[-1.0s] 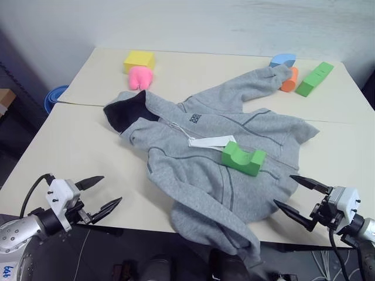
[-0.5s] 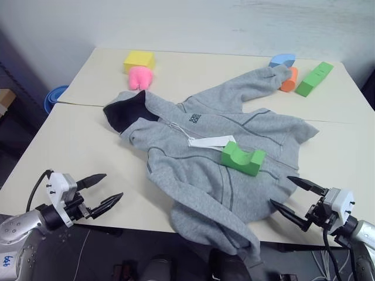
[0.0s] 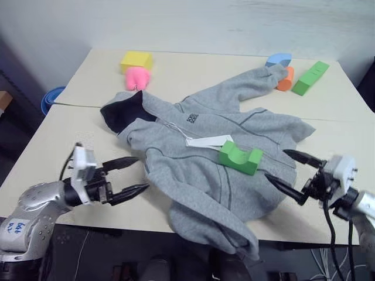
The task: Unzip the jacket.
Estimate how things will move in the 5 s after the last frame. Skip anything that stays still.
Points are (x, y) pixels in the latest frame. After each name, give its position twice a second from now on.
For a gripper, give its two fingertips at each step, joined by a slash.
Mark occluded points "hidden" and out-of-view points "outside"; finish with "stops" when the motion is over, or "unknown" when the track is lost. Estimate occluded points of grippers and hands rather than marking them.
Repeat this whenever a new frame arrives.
green arch block: (240, 158) (243, 157) (279, 136) (360, 139) (358, 152) (367, 162) (364, 162) (360, 158) (363, 159) stops
gray hooded jacket: (213, 155) (216, 156) (217, 156) (209, 154) (210, 154) (221, 157) (221, 160) (220, 172) (218, 182) (215, 182) (214, 182)
white zipper tag: (210, 141) (213, 142) (214, 142) (207, 140) (207, 140) (218, 142) (219, 146) (220, 168) (223, 186) stops
left gripper: (140, 159)/(149, 185) (158, 163)/(166, 190) (159, 162)/(168, 188) (161, 149)/(172, 175) (124, 149)/(134, 174) (156, 142)/(158, 171) (166, 157)/(164, 171) (156, 200)/(154, 204) (155, 209)/(154, 220) (159, 179)/(157, 205) (175, 167)/(174, 195)
right gripper: (282, 150)/(264, 174) (249, 153)/(245, 172) (284, 139)/(272, 147) (360, 140)/(350, 146) (343, 121)/(316, 142) (226, 193)/(220, 224) (239, 201)/(234, 218) (269, 215)/(266, 223) (272, 211)/(270, 226) (253, 172)/(247, 201) (214, 169)/(214, 201)

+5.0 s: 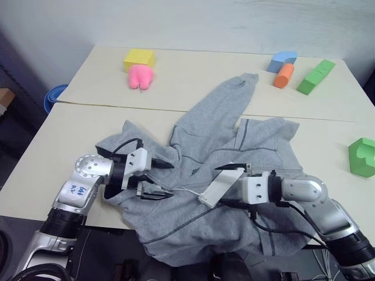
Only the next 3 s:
green arch block: (364, 157) (364, 157) (364, 157) (362, 155) (353, 151) (348, 149) (346, 149)
gray hooded jacket: (214, 182) (214, 182) (214, 182) (214, 182) (210, 181) (206, 179) (204, 179)
white zipper tag: (221, 186) (221, 179) (229, 168) (305, 143) (341, 145) (342, 160) (341, 173)
left gripper: (175, 167)/(174, 195) (174, 164)/(175, 191) (174, 167)/(175, 194) (172, 170)/(173, 196) (160, 172)/(162, 198) (146, 174)/(148, 199) (131, 172)/(136, 198)
right gripper: (214, 169)/(214, 201) (212, 167)/(211, 187) (228, 163)/(228, 170) (308, 141)/(308, 145) (346, 138)/(338, 147) (344, 144)/(324, 161) (314, 159)/(293, 188)

